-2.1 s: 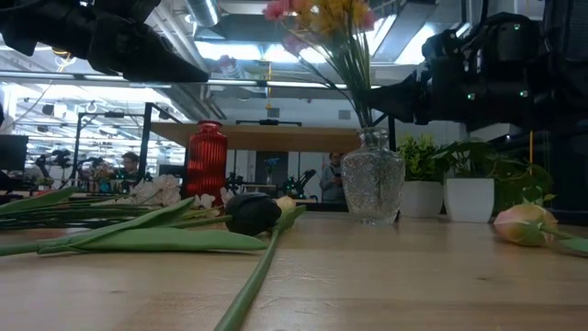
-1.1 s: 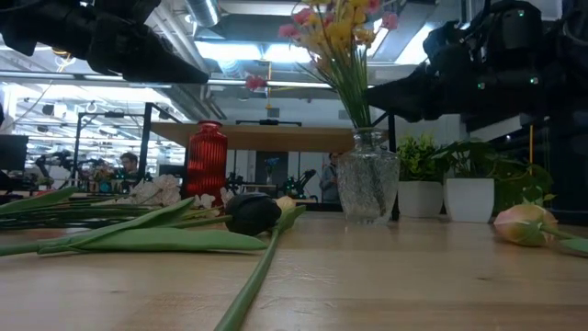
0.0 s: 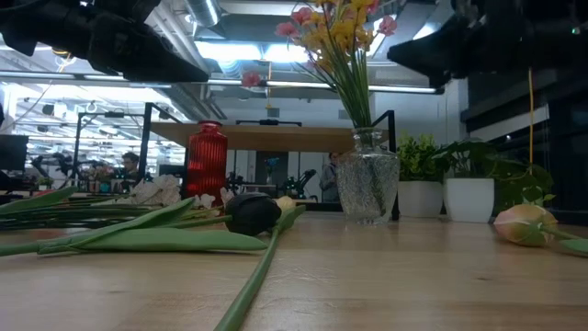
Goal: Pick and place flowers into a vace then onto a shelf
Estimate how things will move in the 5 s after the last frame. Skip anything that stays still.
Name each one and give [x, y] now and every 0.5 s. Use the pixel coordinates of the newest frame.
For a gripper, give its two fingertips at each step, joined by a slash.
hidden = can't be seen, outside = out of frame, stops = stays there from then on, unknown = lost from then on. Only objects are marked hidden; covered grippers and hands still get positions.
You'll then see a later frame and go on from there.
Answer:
robot's left gripper: [208, 77]/[208, 77] [202, 69]/[202, 69] [185, 86]/[185, 86] [114, 98]/[114, 98] [70, 119]/[70, 118] [70, 145]/[72, 145] [56, 146]/[66, 144] [68, 145]/[81, 138] [52, 175]/[67, 172] [41, 200]/[55, 197] [40, 201]/[54, 199]
robot's right gripper: [388, 53]/[387, 56] [394, 44]/[394, 45] [408, 59]/[407, 59] [407, 57]/[407, 58] [406, 47]/[405, 48] [410, 45]/[409, 47] stops

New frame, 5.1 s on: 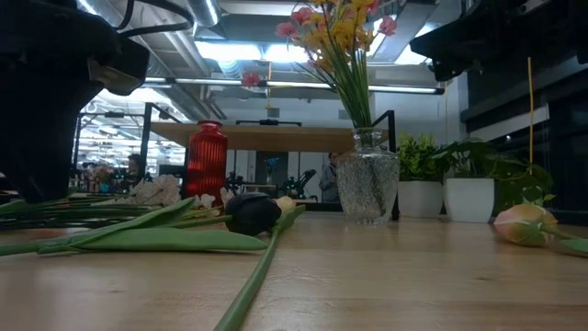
pale pink flower bunch: [119, 206] [119, 206] [119, 206] [124, 205] [129, 203] [134, 202] [141, 123] [160, 57] [225, 40] [289, 24] [344, 15]
robot's left gripper: [43, 201]/[58, 199] [34, 213]/[48, 215] [35, 230]/[45, 239] [39, 229]/[50, 236] [25, 234]/[29, 238] [12, 236]/[12, 237] [31, 142]/[31, 141] [83, 69]/[83, 68] outside outside outside
robot's right gripper: [411, 48]/[411, 48] [412, 47]/[410, 49] [412, 48]/[410, 49] [411, 49]/[411, 49] [412, 49]/[410, 50] [412, 49]/[410, 50] [412, 50]/[411, 52] [412, 51]/[411, 52] [412, 50]/[411, 52] [419, 31]/[417, 33] [440, 13]/[437, 15]

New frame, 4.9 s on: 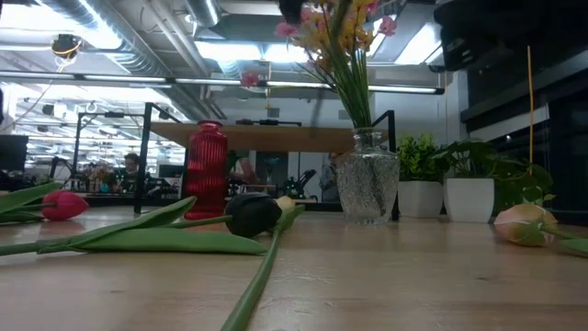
pale pink flower bunch: [341, 11] [356, 29] [362, 44] [372, 55] [374, 53] [376, 49] [389, 42] [397, 38] [391, 39] [383, 44] [380, 51]
robot's left gripper: outside outside outside [397, 3]/[397, 2] outside outside outside outside [309, 32]/[309, 32] [305, 50]/[305, 50] [308, 40]/[308, 40]
robot's right gripper: [437, 16]/[435, 18] outside outside outside outside outside outside outside outside [383, 13]/[383, 13] [363, 49]/[363, 49]

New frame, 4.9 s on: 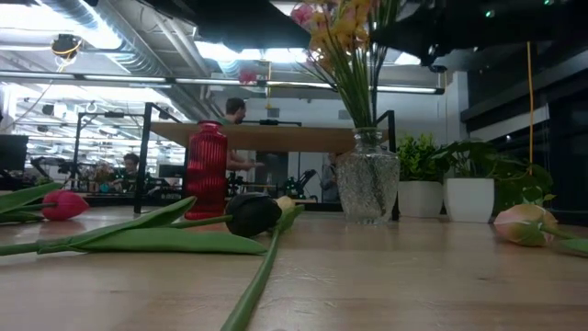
pale pink flower bunch: [379, 50] [381, 58] [383, 64] [386, 67] stops
robot's left gripper: [308, 40]/[308, 40] [308, 41]/[308, 41] [308, 41]/[308, 40] [307, 42]/[307, 42] [306, 45]/[306, 45] [300, 48]/[300, 48] [269, 41]/[269, 40] [218, 41]/[218, 41] [189, 31]/[188, 31] stops
robot's right gripper: [369, 41]/[369, 41] [360, 63]/[360, 63] [364, 79]/[364, 81] [370, 80]/[370, 84] [395, 76]/[394, 83] [418, 72]/[413, 80] [444, 95]/[442, 100] [483, 109]/[483, 109] outside outside [584, 179]/outside

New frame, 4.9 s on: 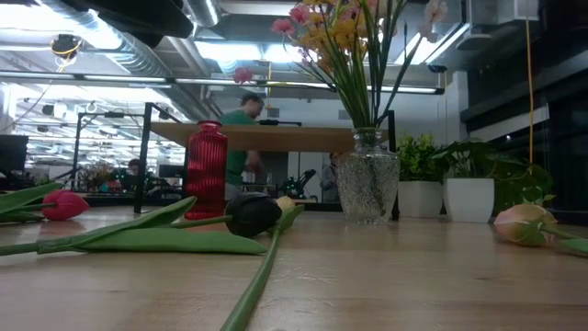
peach-pink tulip: [542, 231] [542, 231] [540, 231] [537, 230] [520, 228] [500, 174] [480, 89] [464, 28] [449, 63] [418, 62] [401, 55]
robot's left gripper: [187, 30]/[187, 30] [187, 30]/[187, 30] [187, 31]/[186, 31] [187, 31]/[187, 31] [187, 31]/[187, 31] [188, 31]/[188, 31] [202, 36]/[201, 36] [198, 14]/[198, 14] [240, 5]/[239, 0] [264, 9]/outside [305, 12]/outside
robot's right gripper: outside [573, 204]/outside outside [583, 275]/outside [580, 270]/[581, 270] [546, 214]/[546, 214] [454, 15]/[454, 15] outside outside outside outside

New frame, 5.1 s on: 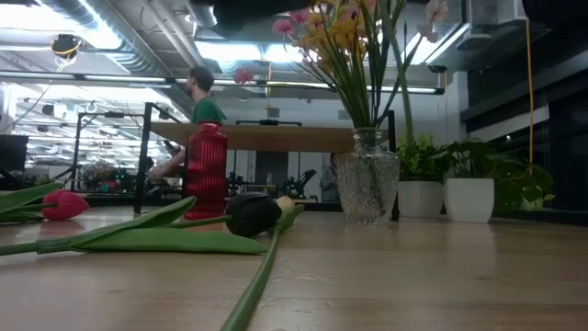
peach-pink tulip: [399, 55] [396, 55] [392, 55] [383, 55] [381, 55] [368, 54] [344, 48] [264, 46] [218, 46] [211, 46] [208, 46]
robot's right gripper: outside outside outside outside outside outside outside outside outside [417, 28]/[417, 28] [416, 39]/[415, 40]

